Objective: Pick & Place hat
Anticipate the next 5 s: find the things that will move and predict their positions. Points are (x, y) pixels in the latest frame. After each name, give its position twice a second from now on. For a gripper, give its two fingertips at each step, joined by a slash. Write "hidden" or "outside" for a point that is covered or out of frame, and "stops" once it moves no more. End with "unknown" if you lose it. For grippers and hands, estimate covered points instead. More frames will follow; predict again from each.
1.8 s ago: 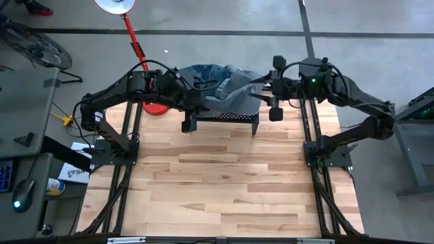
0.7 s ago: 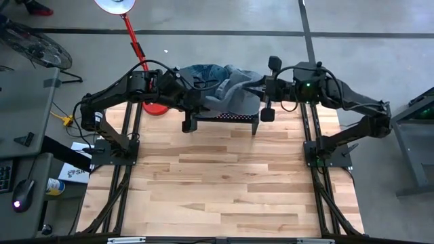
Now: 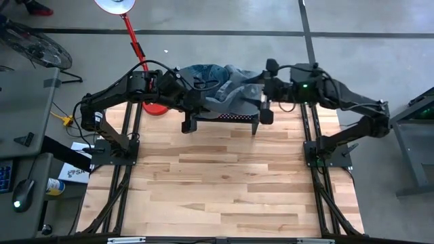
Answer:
gray baseball cap: (233, 93) (233, 93) (233, 93) (232, 93) (232, 93) (232, 93) (232, 93) (234, 93) (243, 90) stops
robot's left gripper: (209, 109)/(209, 110) (209, 109)/(209, 110) (209, 109)/(209, 110) (209, 110)/(209, 110) (208, 110)/(208, 111) (208, 110)/(208, 111) (208, 110)/(208, 111) (206, 100)/(206, 106) (197, 76)/(201, 91) (194, 71)/(200, 86) (194, 71)/(200, 86)
robot's right gripper: (241, 96)/(243, 82) (240, 91)/(242, 81) (240, 91)/(241, 85) (234, 98)/(235, 86) (239, 89)/(240, 87) (237, 99)/(240, 84) (236, 92)/(236, 88) (239, 91)/(239, 91) (255, 68)/(255, 68) (253, 66)/(253, 65) (247, 70)/(247, 70)

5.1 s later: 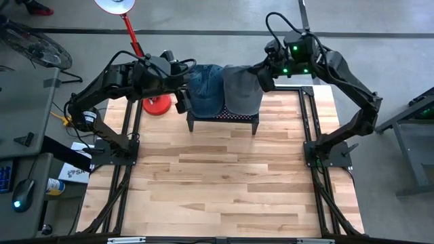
robot's left gripper: (194, 71)/(200, 86) (194, 71)/(200, 86) (194, 71)/(200, 86) (194, 71)/(200, 86) (194, 71)/(200, 86) (194, 71)/(200, 86) (193, 71)/(199, 85) (188, 76)/(194, 90) (189, 100)/(193, 113) (170, 112)/(172, 122) (168, 119)/(170, 127)
robot's right gripper: (248, 69)/(248, 69) (245, 74)/(245, 74) (248, 66)/(248, 66) (245, 68)/(245, 68) (243, 70)/(243, 70) (241, 72)/(243, 70) (245, 66)/(250, 62) (261, 68)/(265, 62) (265, 100)/(266, 94) (267, 113)/(266, 107) (265, 117)/(264, 112)

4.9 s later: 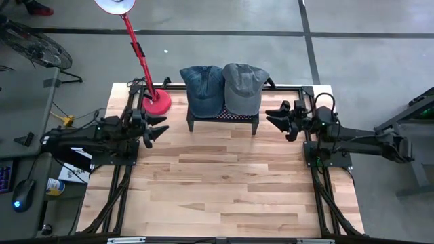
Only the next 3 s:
robot's right gripper: (265, 116)/(265, 111) (264, 125)/(264, 120) (268, 129)/(267, 124) (269, 128)/(268, 123) (269, 134)/(270, 128) stops

